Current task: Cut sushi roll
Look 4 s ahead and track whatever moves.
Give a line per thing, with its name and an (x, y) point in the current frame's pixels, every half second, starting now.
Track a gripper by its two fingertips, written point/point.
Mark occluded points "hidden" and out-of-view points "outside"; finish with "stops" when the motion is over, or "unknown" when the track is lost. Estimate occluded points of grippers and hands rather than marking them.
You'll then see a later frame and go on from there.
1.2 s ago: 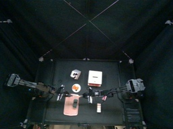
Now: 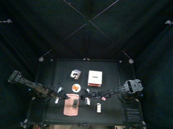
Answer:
robot's left gripper: (68, 97)/(67, 100) (68, 98)/(67, 101) (68, 100)/(67, 102) stops
robot's right gripper: (79, 99)/(79, 98) (80, 100)/(80, 100) (80, 102)/(80, 101) (79, 103)/(79, 102) (79, 103)/(79, 102) stops

